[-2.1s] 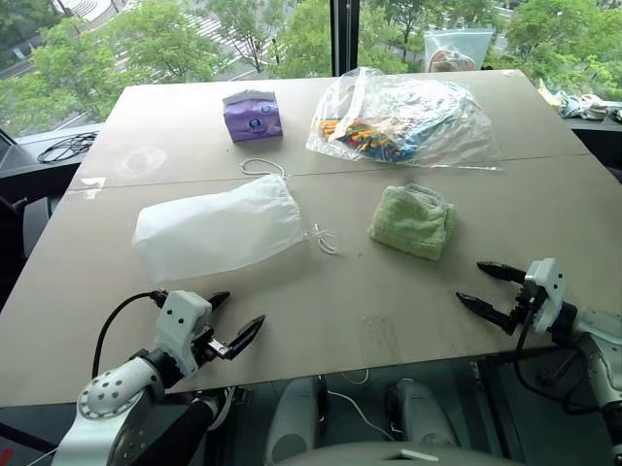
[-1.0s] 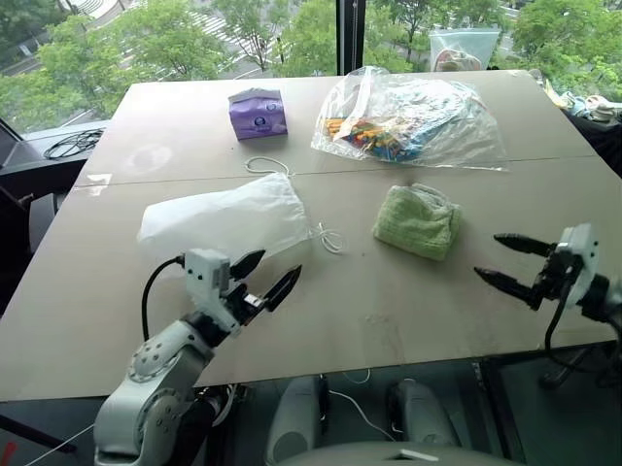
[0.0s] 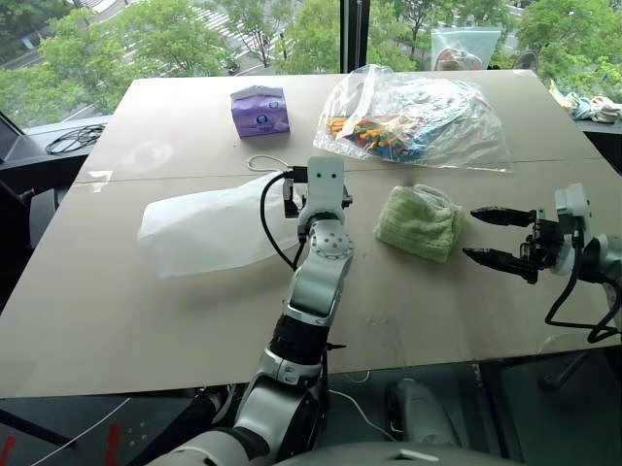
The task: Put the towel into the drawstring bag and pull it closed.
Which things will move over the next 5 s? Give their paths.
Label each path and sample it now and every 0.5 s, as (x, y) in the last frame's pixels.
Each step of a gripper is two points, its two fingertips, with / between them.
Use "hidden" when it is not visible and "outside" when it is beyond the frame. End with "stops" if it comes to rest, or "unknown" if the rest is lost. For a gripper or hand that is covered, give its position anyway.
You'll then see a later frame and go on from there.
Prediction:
white drawstring bag: (223, 227) (215, 230) (207, 226) (233, 200) (282, 182) (274, 184) (273, 187) (272, 189) (272, 190) (271, 182) (283, 180)
green folded towel: (417, 222) (417, 222) (417, 222) (417, 222) (419, 210) (424, 191) (426, 190) (426, 191) (423, 197) (405, 203) (378, 212)
left gripper: (294, 195)/(341, 194) (256, 208)/(302, 212) (251, 213)/(285, 216) (276, 201)/(282, 204) (288, 199)/(293, 201) (275, 202)/(280, 204) (274, 204)/(279, 206) (273, 204)/(278, 206) (275, 201)/(280, 203) (278, 180)/(283, 183) (292, 178)/(295, 181)
right gripper: (462, 249)/(470, 212) (461, 248)/(470, 210) (457, 244)/(467, 206) (442, 244)/(455, 208) (413, 231)/(433, 201) (416, 206)/(433, 187) (421, 198)/(433, 185) (424, 195)/(432, 187) (423, 199)/(428, 193) (406, 209)/(409, 204) (379, 217)/(382, 212)

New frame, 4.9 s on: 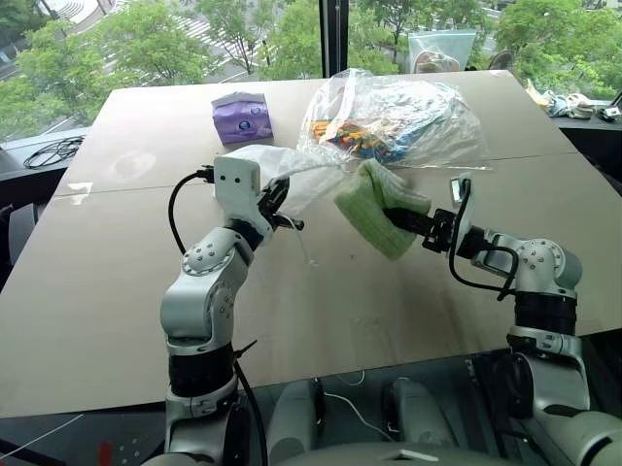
white drawstring bag: (279, 180) (301, 183) (281, 158) (289, 155) (296, 146) (301, 161) (305, 176) (305, 173) (315, 148) (287, 190) (284, 217)
green folded towel: (382, 208) (362, 229) (363, 210) (360, 210) (350, 221) (358, 215) (367, 208) (365, 207) (376, 167) (348, 190) (342, 212)
left gripper: (287, 177)/(290, 180) (315, 183)/(317, 186) (326, 197)/(328, 200) (336, 203)/(338, 206) (351, 203)/(353, 206) (342, 189)/(344, 192) (332, 175)/(334, 178) (331, 169)/(333, 173) (344, 173)/(345, 177) (349, 182)/(351, 185) (366, 211)/(368, 215)
right gripper: (383, 213)/(386, 208) (363, 233)/(366, 228) (368, 210)/(371, 205) (361, 209)/(364, 204) (342, 221)/(345, 217) (353, 215)/(356, 211) (364, 209)/(368, 205) (360, 208)/(364, 205) (373, 168)/(378, 164) (345, 193)/(349, 188) (343, 224)/(346, 219)

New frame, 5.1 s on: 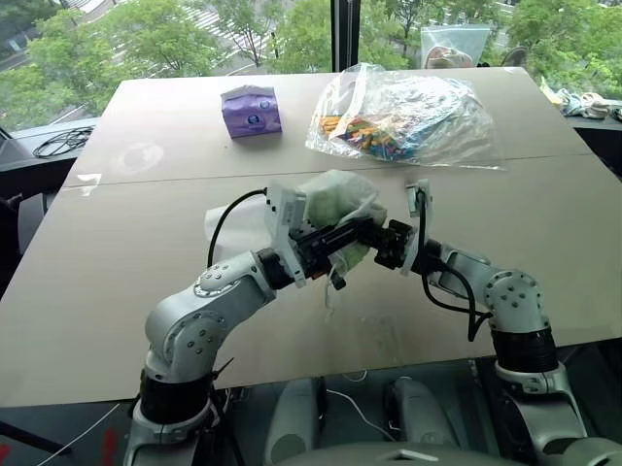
white drawstring bag: (285, 221) (282, 246) (279, 258) (288, 225) (290, 189) (293, 152) (309, 138) (302, 137) (294, 137) (289, 165) (281, 202)
green folded towel: (342, 216) (344, 234) (340, 243) (350, 213) (355, 193) (358, 190) (358, 186) (348, 169) (338, 151) (334, 172) (329, 198)
left gripper: (370, 218)/(372, 222) (361, 255)/(363, 258) (356, 253)/(357, 257) (373, 256)/(374, 260) (363, 253)/(365, 257) (333, 217)/(334, 221) (321, 173)/(323, 177) (321, 171)/(323, 175) (321, 169)/(323, 174) (331, 175)/(332, 180) (342, 184)/(343, 188)
right gripper: (344, 230)/(347, 225) (350, 246)/(352, 241) (345, 251)/(347, 247) (360, 223)/(363, 218) (369, 201)/(372, 196) (367, 197)/(371, 193) (358, 192)/(362, 188) (354, 183)/(358, 179) (351, 175)/(355, 170) (342, 193)/(346, 187) (331, 219)/(336, 212)

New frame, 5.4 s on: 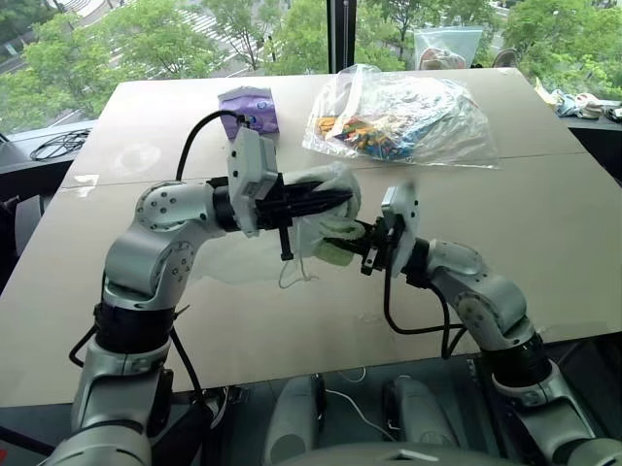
white drawstring bag: (275, 231) (274, 224) (284, 167) (327, 164) (341, 172) (336, 163) (338, 165) (340, 168) (342, 165) (348, 151) (350, 121)
green folded towel: (325, 219) (319, 226) (317, 177) (341, 174) (356, 188) (334, 182) (336, 183) (335, 186) (338, 181) (349, 156) (356, 120)
left gripper: (351, 191)/(352, 195) (368, 218)/(369, 222) (373, 229)/(375, 233) (354, 201)/(356, 205) (319, 133)/(322, 138) (314, 114)/(317, 120) (323, 117)/(326, 124) (323, 117)/(326, 124) (324, 117)/(327, 123) (323, 114)/(327, 119) (317, 86)/(321, 89)
right gripper: (323, 240)/(328, 231) (319, 235)/(321, 230) (333, 186)/(337, 181) (350, 176)/(356, 163) (347, 183)/(351, 158) (326, 191)/(341, 184) (324, 211)/(356, 191) (367, 223)/(396, 202) (361, 223)/(386, 209) (398, 143)/(412, 135) (429, 57)/(435, 53)

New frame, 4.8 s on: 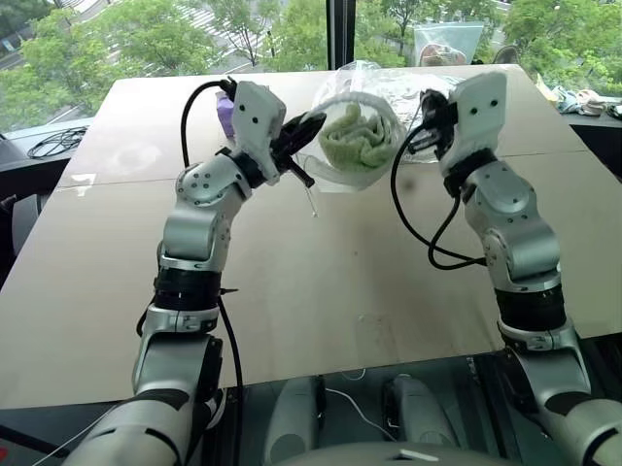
white drawstring bag: (351, 143) (348, 118) (351, 125) (352, 127) (352, 124) (352, 123) (353, 119) (349, 128) (341, 148) (343, 162) (338, 155)
green folded towel: (356, 142) (353, 126) (357, 141) (358, 147) (357, 146) (357, 146) (359, 142) (357, 150) (352, 167) (351, 176) (343, 171)
left gripper: (323, 113)/(327, 116) (310, 69)/(314, 73) (299, 61)/(323, 79) (270, 78)/(305, 104) (278, 132)/(308, 157) (306, 169)/(325, 186) (293, 162)/(301, 168) (216, 129)/(220, 130) (110, 87)/(115, 87) (86, 97)/(92, 96) (219, 150)/(239, 165)
right gripper: (421, 95)/(428, 91) (431, 52)/(437, 49) (425, 62)/(431, 58) (415, 65)/(421, 61) (413, 62)/(418, 58) (414, 62)/(419, 58) (433, 52)/(439, 48) (486, 71)/(491, 69) (554, 114)/(559, 114) (575, 156)/(579, 158) (448, 212)/(465, 203)

